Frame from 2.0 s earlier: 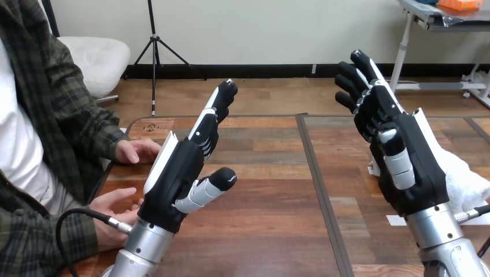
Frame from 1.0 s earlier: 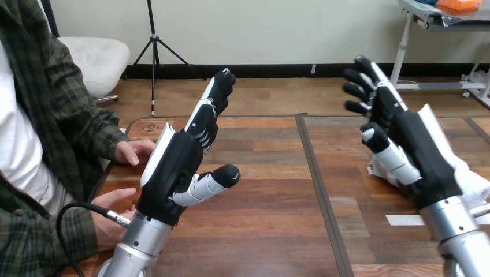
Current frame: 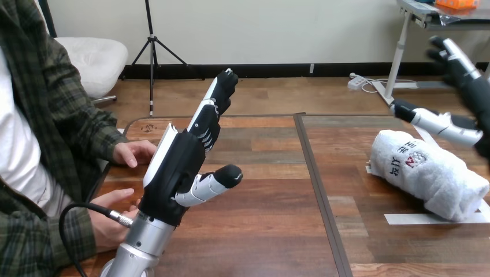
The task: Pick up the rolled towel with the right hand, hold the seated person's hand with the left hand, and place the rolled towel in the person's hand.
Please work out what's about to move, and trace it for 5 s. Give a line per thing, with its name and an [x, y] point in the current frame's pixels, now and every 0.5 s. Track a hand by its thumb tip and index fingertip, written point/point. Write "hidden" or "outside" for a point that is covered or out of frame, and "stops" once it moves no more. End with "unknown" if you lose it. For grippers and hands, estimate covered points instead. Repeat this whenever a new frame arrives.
white rolled towel: [428, 174] [428, 174] [428, 174] [431, 174] [434, 174] [436, 174] [436, 175] [434, 178] [426, 184] [400, 184] [364, 181]
left robot hand: [239, 174]/[230, 70] [238, 174]/[231, 70] [238, 174]/[231, 69] [234, 179]/[229, 67] [230, 184]/[227, 64] [226, 188]/[224, 62] [214, 200]/[218, 63] [204, 207]/[207, 66] [200, 208]/[200, 67] [207, 210]/[207, 70] [209, 213]/[212, 69]
right robot hand: [393, 106]/[432, 39] [408, 103]/[452, 45] [423, 100]/[472, 50] [421, 124]/[469, 83] [420, 148]/[466, 116] [419, 172]/[462, 149] [414, 180]/[459, 154] [417, 185]/[452, 156] [415, 189]/[437, 158] [388, 186]/[411, 156] [355, 181]/[375, 152]

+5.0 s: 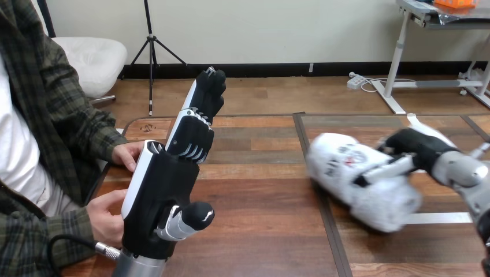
white rolled towel: [364, 181] [330, 177] [309, 174] [302, 174] [293, 162] [287, 156] [285, 157] [285, 158] [287, 156] [289, 152] [291, 148]
left robot hand: [209, 213]/[212, 69] [210, 212]/[213, 69] [208, 223]/[234, 84] [230, 223]/[246, 98] [235, 219]/[230, 76] [228, 211]/[212, 67] [204, 209]/[184, 71] [175, 211]/[151, 77] [149, 222]/[131, 99] [126, 238]/[119, 132] [103, 255]/[108, 165]
right robot hand: [355, 181]/[375, 152] [325, 178]/[343, 144] [308, 176]/[322, 139] [302, 177]/[315, 134] [297, 167]/[308, 120] [293, 164]/[301, 112] [292, 163]/[299, 111] [292, 163]/[300, 112] [294, 160]/[303, 110] [298, 156]/[306, 106] [302, 152]/[309, 102]
human hand on the right: [134, 170]/[155, 165] [136, 169]/[155, 166] [136, 169]/[155, 168] [136, 170]/[155, 169] [134, 170]/[152, 173] [135, 170]/[151, 178] stops

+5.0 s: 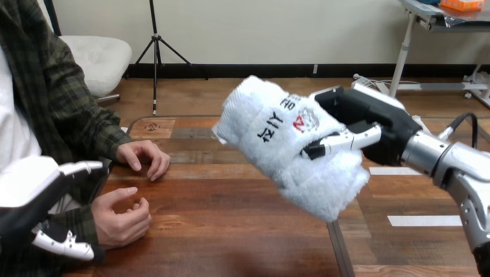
white rolled towel: [291, 148] [273, 148] [255, 149] [240, 166] [237, 193] [237, 215] [228, 223] [210, 224] [192, 228] [183, 233] [177, 236]
left robot hand: [103, 255]/[108, 165] [101, 257]/[105, 173] [99, 260]/[103, 181] [98, 258]/[100, 181] [92, 259]/[95, 180] [88, 265]/[90, 185] [99, 266]/[93, 188] [118, 265]/[104, 191] [129, 270]/[117, 198] [132, 276]/[128, 208] [136, 276]/[136, 214]
right robot hand: [302, 152]/[309, 102] [285, 155]/[290, 102] [267, 157]/[272, 103] [249, 173]/[255, 120] [241, 195]/[249, 148] [238, 214]/[249, 173] [226, 221]/[238, 182] [208, 225]/[217, 182] [191, 229]/[195, 187] [182, 234]/[185, 193] [172, 240]/[176, 196]
human hand on the left: [136, 190]/[143, 199] [138, 188]/[144, 197] [139, 187]/[146, 194] [136, 179]/[144, 183] [130, 172]/[142, 176] [124, 174]/[140, 178] [123, 178]/[142, 183] [129, 183]/[153, 189] [141, 190]/[173, 205] [153, 202]/[193, 225] [165, 208]/[205, 232]

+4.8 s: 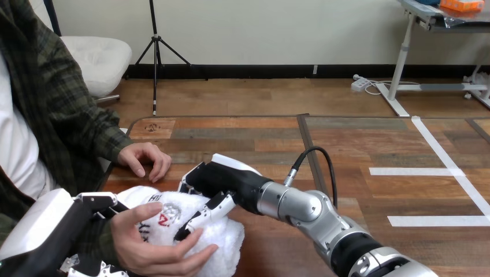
white rolled towel: [179, 235] [174, 238] [174, 237] [176, 232] [175, 217] [171, 205] [170, 198] [171, 195] [175, 198] [178, 201] [181, 202]
left robot hand: [135, 276]/[134, 213] [139, 276]/[140, 216] [139, 276]/[142, 217] [139, 276]/[145, 218] [141, 274]/[138, 218] [140, 271]/[133, 215] [140, 268]/[131, 208] [143, 264]/[133, 203] [146, 263]/[136, 205] [148, 263]/[139, 206] [152, 263]/[142, 204]
right robot hand: [175, 238]/[180, 194] [168, 244]/[171, 197] [167, 246]/[168, 199] [164, 243]/[165, 196] [164, 231]/[161, 192] [165, 220]/[161, 186] [172, 212]/[167, 180] [175, 209]/[171, 177] [174, 224]/[168, 192] [182, 232]/[176, 201] [188, 235]/[176, 204]
human hand on the left: [162, 207]/[201, 230] [170, 209]/[211, 233] [188, 219]/[215, 243] [191, 222]/[224, 260] [180, 212]/[223, 269] [176, 204]/[221, 262] [174, 198]/[215, 250] [175, 195]/[213, 246] [179, 202]/[212, 255] [183, 208]/[211, 261] [187, 211]/[212, 263]
human hand on the right: [142, 175]/[153, 181] [143, 176]/[153, 181] [143, 175]/[153, 181] [143, 176]/[153, 181] [140, 168]/[158, 168] [137, 163]/[158, 160] [136, 159]/[159, 156] [136, 157]/[161, 155] [138, 159]/[162, 158] stops

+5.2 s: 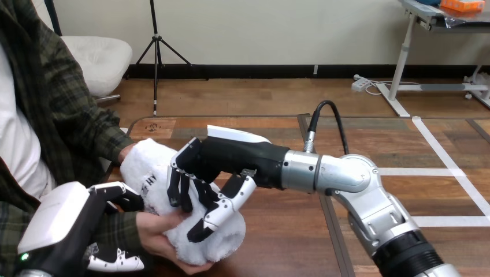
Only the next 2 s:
white rolled towel: [182, 202] [179, 194] [171, 181] [162, 159] [146, 148]
left robot hand: [153, 263]/[144, 203] [157, 271]/[142, 192] [168, 265]/[134, 179] [181, 258]/[143, 159] [186, 240]/[162, 148]
right robot hand: [189, 236]/[175, 204] [204, 226]/[172, 185] [220, 207]/[185, 154] [239, 181]/[207, 125] [256, 167]/[230, 108]
human hand on the left: [189, 213]/[212, 264] [193, 213]/[208, 254] [191, 202]/[199, 235] [188, 180]/[188, 207] [172, 160]/[175, 187]

